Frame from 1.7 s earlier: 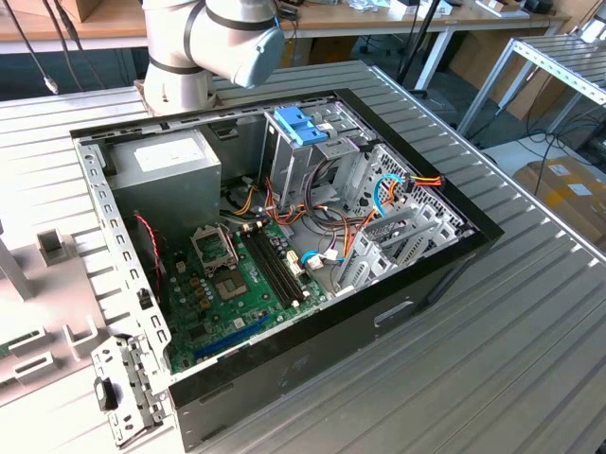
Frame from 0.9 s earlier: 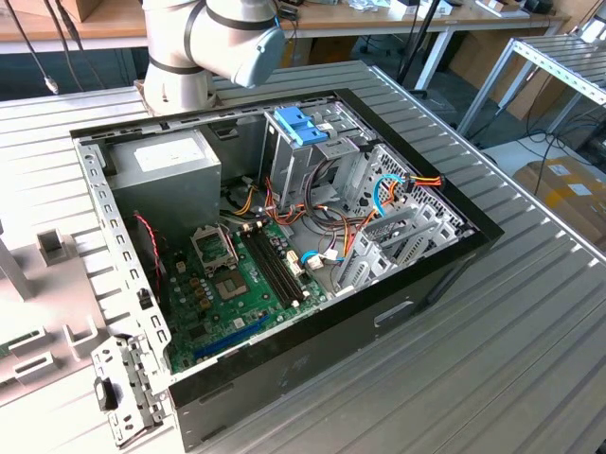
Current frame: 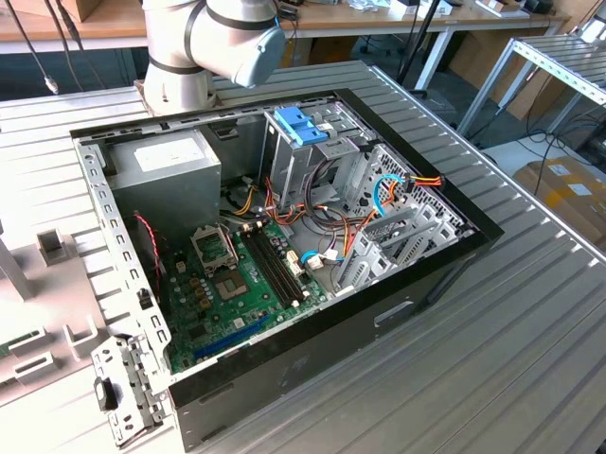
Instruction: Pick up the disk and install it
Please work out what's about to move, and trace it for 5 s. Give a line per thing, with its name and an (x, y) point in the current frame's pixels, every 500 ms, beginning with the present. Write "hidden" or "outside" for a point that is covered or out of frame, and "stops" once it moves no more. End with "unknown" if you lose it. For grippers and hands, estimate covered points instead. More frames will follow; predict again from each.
hard drive in blue caddy: hidden (1, 123) (2, 122) (3, 120) (3, 119) (4, 118) (4, 117) (5, 116) (6, 114) stops

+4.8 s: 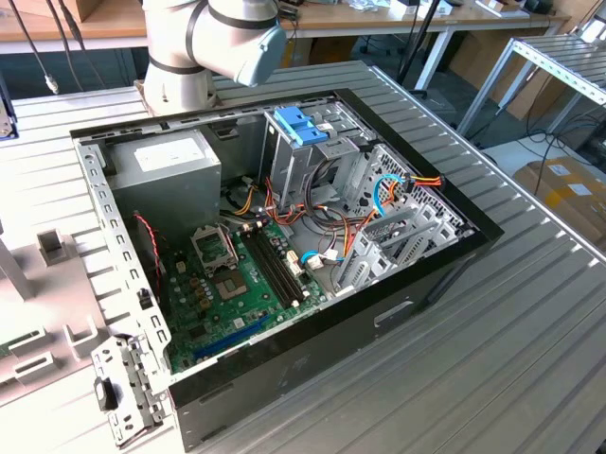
hard drive in blue caddy: (7, 112) (8, 109) (9, 106) (10, 103) (11, 100) (11, 97) (13, 93) (14, 91) (16, 88) stops

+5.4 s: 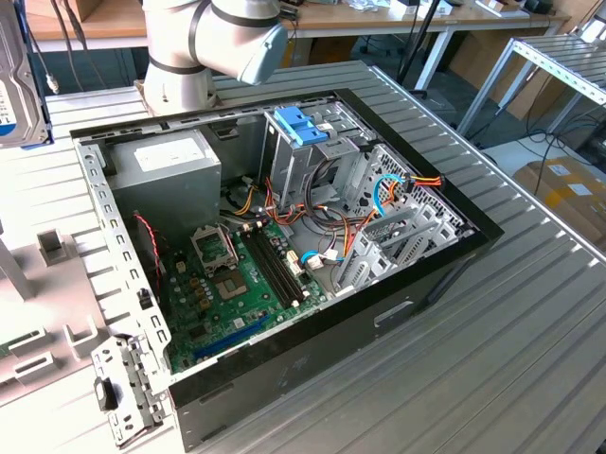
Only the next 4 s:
hard drive in blue caddy: (20, 84) (22, 83) (23, 82) (24, 82) (26, 81) (28, 81) (29, 80) stops

